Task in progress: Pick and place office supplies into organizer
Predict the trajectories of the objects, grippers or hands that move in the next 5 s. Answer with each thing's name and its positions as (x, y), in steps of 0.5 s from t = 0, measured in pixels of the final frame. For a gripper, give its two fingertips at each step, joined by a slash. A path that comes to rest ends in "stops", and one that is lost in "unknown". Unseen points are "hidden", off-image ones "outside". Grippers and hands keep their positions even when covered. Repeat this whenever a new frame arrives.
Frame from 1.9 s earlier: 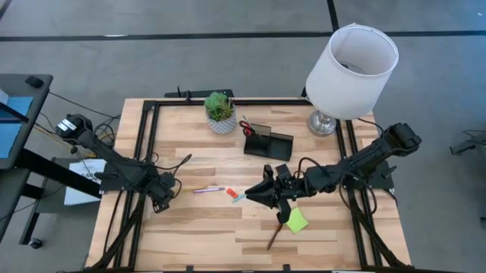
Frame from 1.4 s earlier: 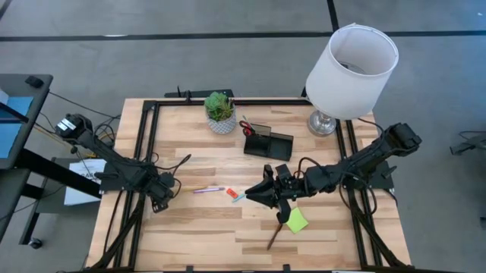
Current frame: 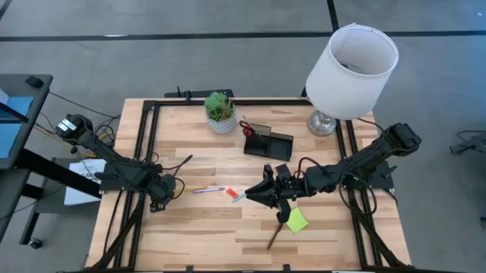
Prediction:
robot's left gripper: (162, 190)/(163, 194) (162, 190)/(163, 194) (167, 196)/(167, 197) (170, 196)/(170, 196) (170, 196)/(170, 196) (174, 198)/(174, 198) (179, 199)/(179, 199) (181, 199)/(181, 199) (181, 199)/(181, 199) (187, 198)/(188, 202) (194, 180)/(194, 183)
robot's right gripper: (246, 196)/(245, 193) (246, 196)/(245, 193) (245, 197)/(245, 193) (217, 194)/(217, 189) (194, 199)/(193, 189) (194, 195)/(195, 187) (195, 193)/(195, 186) (196, 194)/(196, 189) (196, 197)/(196, 195) (196, 190)/(196, 189) (186, 136)/(186, 135)

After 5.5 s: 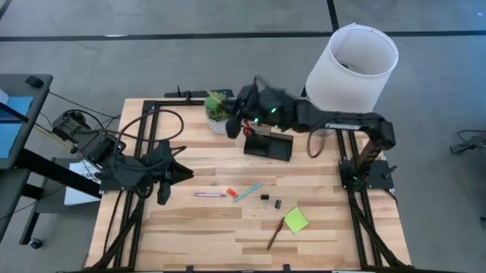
yellow pencil: (220, 103) (231, 107) (241, 110) (246, 119) (248, 125) (250, 126) stops
robot's left gripper: (194, 173)/(194, 175) (195, 174)/(195, 177) (199, 176)/(199, 179) (199, 177)/(200, 179) (199, 177)/(200, 179) (199, 179)/(199, 181) (195, 175)/(196, 178) (196, 192)/(196, 195) (211, 207)/(211, 210) (226, 205)/(226, 208) (230, 198)/(231, 200)
robot's right gripper: (218, 104)/(218, 104) (239, 106)/(240, 105) (248, 110)/(249, 110) (240, 116)/(241, 116) (241, 117)/(242, 115) (240, 115)/(241, 113) (250, 125)/(250, 122) (262, 185)/(260, 183) (268, 205)/(265, 203) (262, 210)/(261, 207) (261, 199)/(261, 196)

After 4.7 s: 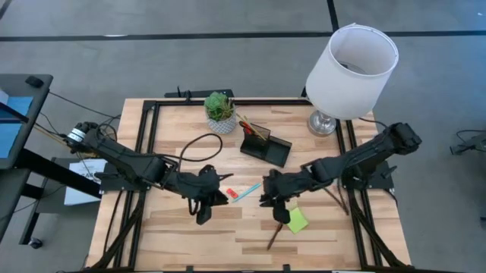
robot's left gripper: (228, 199)/(228, 202) (231, 199)/(231, 202) (232, 196)/(232, 198) (232, 195)/(233, 198) (232, 195)/(233, 198) (229, 193)/(229, 195) (236, 197)/(239, 202) (244, 192)/(248, 201) (242, 188)/(244, 195) (233, 182)/(235, 189) (245, 186)/(247, 194)
robot's right gripper: (260, 205)/(260, 202) (265, 190)/(264, 187) (262, 181)/(261, 177) (262, 188)/(260, 180) (263, 190)/(261, 186) (263, 190)/(262, 187) (263, 193)/(262, 190) stops

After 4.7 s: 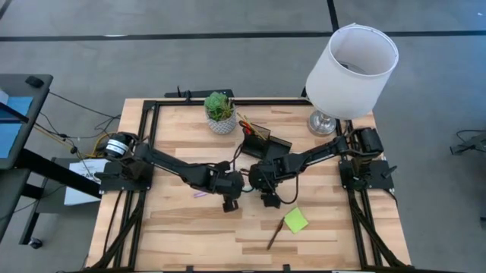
teal pen: (247, 193) (247, 193) (247, 193) (246, 194) hidden hidden hidden hidden (257, 114) (264, 116) (262, 124)
robot's left gripper: (237, 184)/(238, 191) (244, 187)/(246, 196) (246, 185)/(249, 196) (241, 184)/(243, 196) (245, 186)/(248, 197) (249, 188)/(251, 195) (247, 190)/(247, 192) (252, 147)/(253, 148) (265, 105)/(266, 106) (269, 108)/(270, 109) (264, 116)/(267, 119)
robot's right gripper: (260, 191)/(260, 191) (261, 192)/(261, 192) (261, 193)/(261, 193) (260, 193)/(260, 193) (256, 190)/(256, 190) (255, 189)/(255, 189) (256, 191)/(256, 190) (270, 199)/(270, 197) (278, 186)/(278, 185) (287, 162)/(287, 161) (288, 154)/(289, 153)

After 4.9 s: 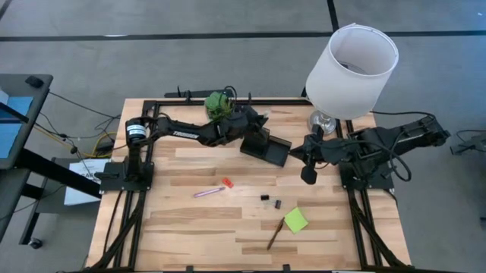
robot's left gripper: (266, 116)/(268, 118) (267, 113)/(272, 119) (283, 108)/(289, 115) (285, 153)/(287, 162) (272, 191)/(273, 200) (263, 210)/(266, 219) (269, 215)/(272, 222) (279, 216)/(283, 223) (274, 222)/(278, 229) (263, 237)/(267, 244) (271, 231)/(276, 239)
robot's right gripper: (289, 153)/(289, 152) (289, 159)/(289, 158) (300, 181)/(300, 180) (311, 203)/(311, 202) (309, 219)/(309, 218) (329, 219)/(329, 219) (333, 226)/(333, 225) (317, 222)/(317, 222) (316, 221)/(316, 221) (309, 215)/(309, 215) (312, 217)/(312, 216)

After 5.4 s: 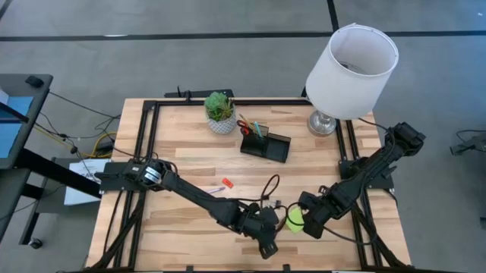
brown pen: (276, 234) (276, 234) (276, 234) (276, 234) (276, 234) (275, 233) (273, 231) (268, 230) hidden (245, 206) (235, 141)
robot's left gripper: (272, 232)/(275, 238) (268, 237)/(270, 242) (266, 244)/(267, 249) (270, 229)/(271, 233) (241, 187)/(243, 191) (222, 175)/(224, 178) (222, 175)/(224, 178) (219, 185)/(221, 188) (216, 195)/(218, 198) (209, 182)/(212, 185) (198, 147)/(201, 151)
robot's right gripper: (312, 217)/(312, 216) (319, 218)/(320, 215) (311, 221)/(314, 213) (294, 234)/(291, 224) (280, 232)/(276, 224) (275, 250)/(269, 244) (271, 246)/(266, 240) (271, 245)/(266, 242) (265, 243)/(264, 242) (237, 213)/(237, 212) (228, 121)/(229, 120)

